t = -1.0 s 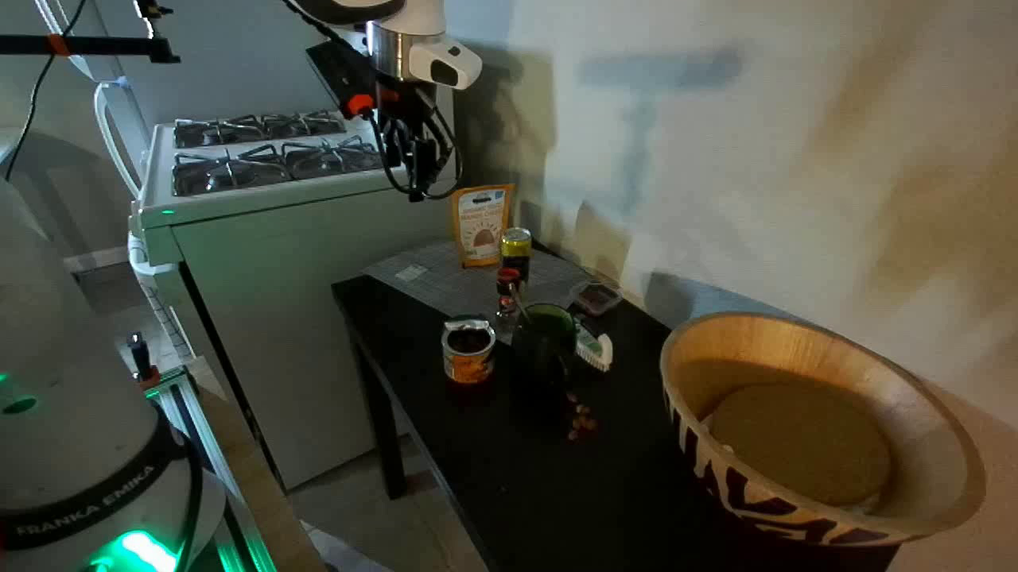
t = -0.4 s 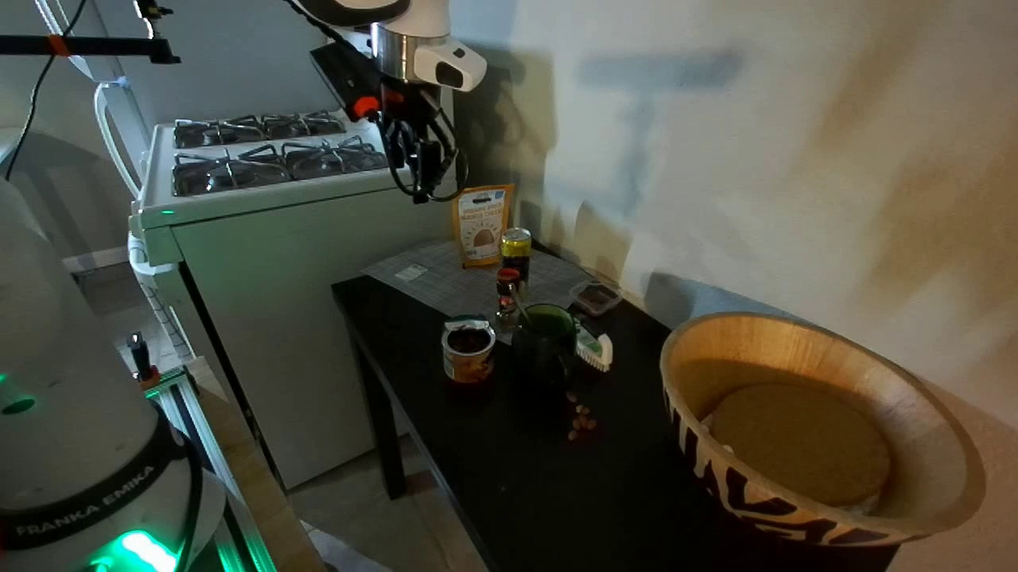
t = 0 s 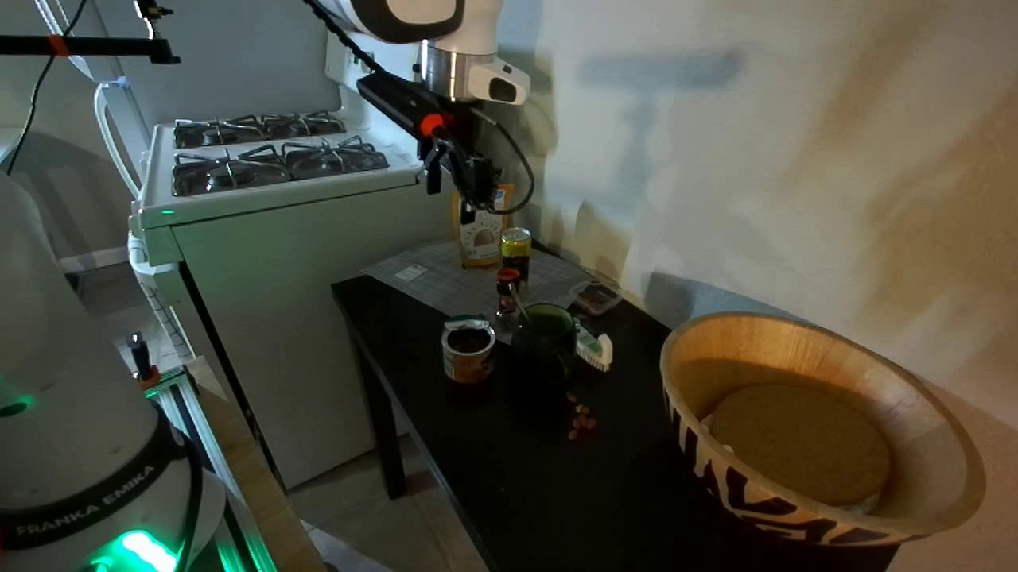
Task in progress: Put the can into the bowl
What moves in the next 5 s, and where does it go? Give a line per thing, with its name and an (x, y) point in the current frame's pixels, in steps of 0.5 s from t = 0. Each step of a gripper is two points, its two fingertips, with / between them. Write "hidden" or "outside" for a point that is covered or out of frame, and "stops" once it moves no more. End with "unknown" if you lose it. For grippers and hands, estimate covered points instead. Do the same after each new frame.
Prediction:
yellow and dark blue drink can: (515, 262) (515, 262) (515, 262) (515, 262) (512, 259) (545, 230) (577, 200) (709, 245) (756, 324) (727, 374) (706, 396)
gripper: (468, 223)/(437, 196) (530, 236)/(495, 216) (533, 233)/(501, 214) (532, 241)/(502, 223) (529, 246)/(509, 235) (531, 230)/(512, 216) (595, 182)/(576, 165) (733, 219)/(712, 190) (782, 317)/(773, 276) (745, 377)/(745, 338) (764, 327)/(761, 269)

